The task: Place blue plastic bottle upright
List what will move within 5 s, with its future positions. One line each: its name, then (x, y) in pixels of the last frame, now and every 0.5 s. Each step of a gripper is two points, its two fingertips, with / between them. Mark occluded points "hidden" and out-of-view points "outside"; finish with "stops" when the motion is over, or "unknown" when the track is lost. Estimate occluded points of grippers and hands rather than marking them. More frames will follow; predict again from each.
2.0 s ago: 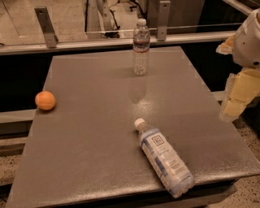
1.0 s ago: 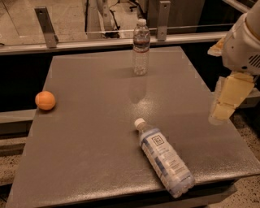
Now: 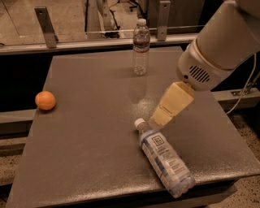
blue-labeled plastic bottle: (165, 159) (165, 159) (165, 159) (165, 158) (166, 154) (166, 150) (167, 139) (169, 123) (168, 109) (168, 101) (168, 98)
robot gripper with yellow fingers: (154, 125)/(181, 67) (136, 136)/(170, 83) (131, 151)/(169, 103) (131, 157)/(168, 116) (137, 152)/(167, 121) (142, 146)/(165, 127) (144, 136)/(165, 121) (145, 120)/(162, 102) (146, 107)/(160, 88) (145, 99)/(157, 79) (145, 96)/(157, 76)

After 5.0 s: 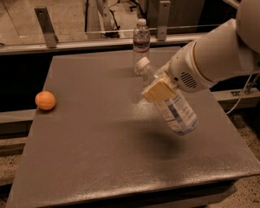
blue-labeled plastic bottle: (168, 98) (167, 78) (161, 60) (151, 55) (143, 56) (142, 62) (142, 68) (143, 72) (144, 75) stops
robot gripper with yellow fingers: (145, 96)/(157, 76) (148, 75)/(159, 57) (147, 56)/(155, 41) (139, 53)/(146, 36) (132, 57)/(139, 36) (132, 62)/(140, 43) (133, 68)/(140, 50) (135, 72)/(142, 53) (135, 75)/(142, 56) (138, 87)/(145, 53) (158, 98)/(166, 51)

